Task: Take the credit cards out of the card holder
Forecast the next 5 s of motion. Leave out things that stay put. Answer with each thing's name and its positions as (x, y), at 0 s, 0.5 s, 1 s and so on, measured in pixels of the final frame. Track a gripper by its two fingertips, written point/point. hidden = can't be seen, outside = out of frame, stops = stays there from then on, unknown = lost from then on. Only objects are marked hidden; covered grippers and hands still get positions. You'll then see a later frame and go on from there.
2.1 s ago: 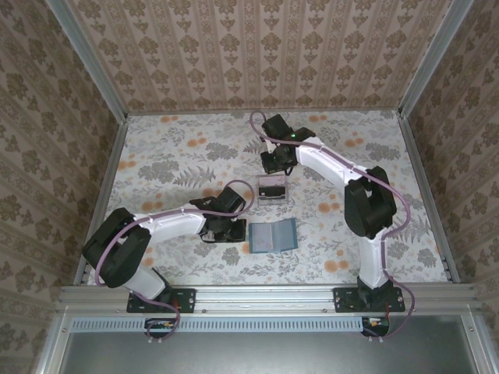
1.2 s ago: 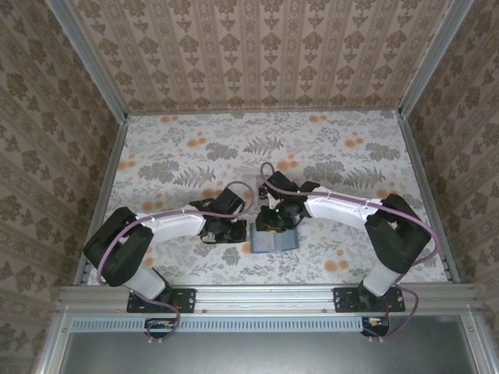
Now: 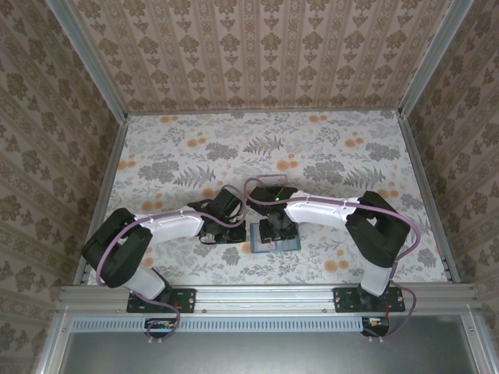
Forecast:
robot's left gripper: (243, 239)/(243, 239) (243, 239)/(243, 239) (243, 239)/(243, 239) (244, 237)/(244, 237) (255, 230)/(255, 230) (256, 233)/(256, 233) (255, 234)/(255, 234) (255, 234)/(255, 234) (258, 236)/(258, 236) stops
robot's right gripper: (268, 240)/(283, 237) (279, 237)/(287, 236) (285, 239)/(290, 238) (290, 238)/(301, 236) (285, 231)/(291, 231) (267, 232)/(272, 232) (266, 233)/(272, 234) (269, 233)/(276, 234) (271, 230)/(279, 231) (272, 233)/(279, 234) (274, 234)/(281, 235)

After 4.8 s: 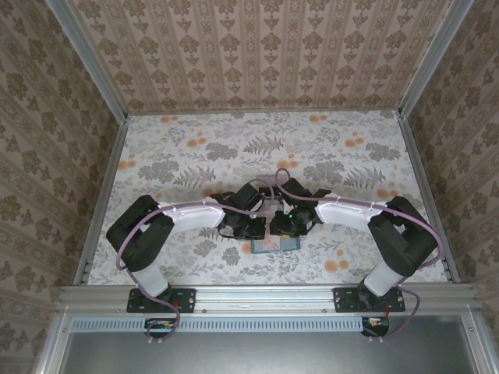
pale pink patterned card: (271, 236) (271, 236) (274, 235) (277, 234) (280, 234) (281, 235) (280, 235) (280, 235) (279, 233) (281, 221) (282, 200)
robot's left gripper: (262, 237)/(262, 237) (261, 237)/(262, 237) (261, 237)/(261, 237) (261, 237)/(261, 237) (259, 237)/(259, 237) (258, 236)/(258, 236) (250, 233)/(251, 233) (246, 233)/(247, 233) (245, 233)/(246, 233) (243, 231)/(244, 231) (237, 234)/(238, 234)
robot's right gripper: (273, 233)/(280, 234) (274, 235)/(281, 236) (274, 233)/(276, 234) (280, 232)/(280, 232) (285, 230)/(286, 230) (286, 230)/(287, 230) (282, 231)/(284, 231) (281, 234)/(284, 234) (283, 232)/(283, 232) (279, 214)/(279, 214) (283, 198)/(283, 198)

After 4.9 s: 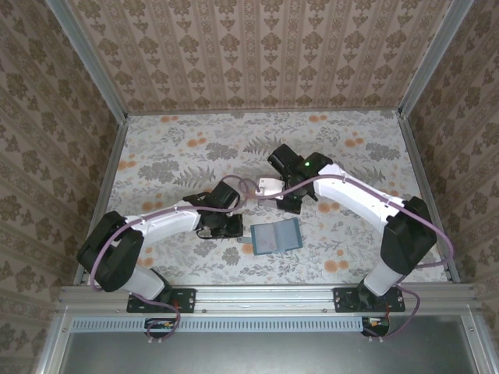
pale pink patterned card: (284, 204) (276, 185) (273, 179) stops
robot's left gripper: (238, 234)/(240, 233) (232, 235)/(233, 235) (229, 234)/(230, 233) (227, 234)/(229, 234) (227, 234)/(228, 233) (241, 229)/(242, 229) (248, 237)/(249, 237) stops
robot's right gripper: (282, 204)/(282, 204) (281, 182)/(281, 182) (277, 177)/(277, 177) (277, 180)/(277, 178) (277, 176)/(276, 172) (279, 179)/(281, 174) (279, 184)/(284, 183) (274, 206)/(279, 207) (267, 225)/(272, 226) (257, 233)/(261, 235) (256, 238)/(261, 239)

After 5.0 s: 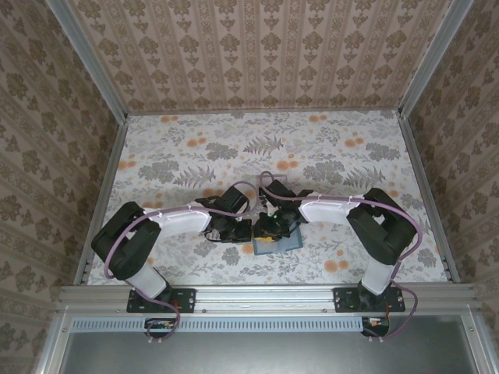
robot's left gripper: (248, 239)/(248, 239) (248, 239)/(248, 239) (247, 239)/(247, 238) (247, 239)/(247, 238) (247, 239)/(247, 239) (247, 239)/(247, 239) (246, 239)/(247, 239) (254, 232)/(255, 232) (259, 234)/(259, 234) stops
robot's right gripper: (256, 238)/(262, 239) (263, 236)/(273, 237) (274, 236)/(288, 234) (282, 235)/(296, 232) (283, 234)/(299, 232) (292, 239)/(308, 236) (294, 240)/(303, 239) (292, 239)/(302, 238) (290, 233)/(300, 232) (269, 231)/(272, 231) (266, 233)/(270, 234)

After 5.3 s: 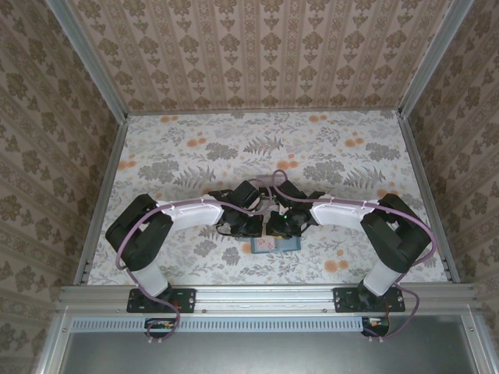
pale pink patterned card: (266, 237) (267, 237) (268, 237) (268, 237) (269, 237) (269, 237) (268, 236) (273, 235) (281, 235) stops
robot's right gripper: (269, 234)/(273, 236) (267, 234)/(274, 235) (271, 233)/(278, 235) (274, 234)/(281, 235) (272, 233)/(278, 234) (272, 234)/(277, 235) (272, 231)/(274, 232) (279, 230)/(279, 230) (286, 230)/(286, 230) (284, 230)/(285, 230) (280, 233)/(283, 234)

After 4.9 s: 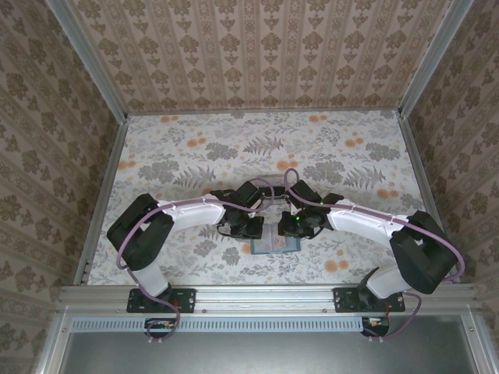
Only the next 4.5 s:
pale pink patterned card: (278, 235) (276, 235) (283, 221) (278, 195) (274, 183) stops
robot's left gripper: (258, 237)/(258, 237) (257, 236)/(257, 236) (245, 228)/(245, 228) (230, 229)/(230, 229) (227, 228)/(229, 228) (226, 227)/(227, 226) (225, 227)/(227, 227) (236, 223)/(237, 223) (251, 233)/(252, 233) (249, 236)/(249, 236)
robot's right gripper: (281, 233)/(284, 233) (280, 232)/(281, 233) (283, 215)/(283, 215) (282, 196)/(282, 196) (277, 179)/(277, 179) (273, 176)/(273, 176) (274, 181)/(274, 177) (277, 170)/(278, 165) (280, 178)/(285, 174) (278, 205)/(281, 205)

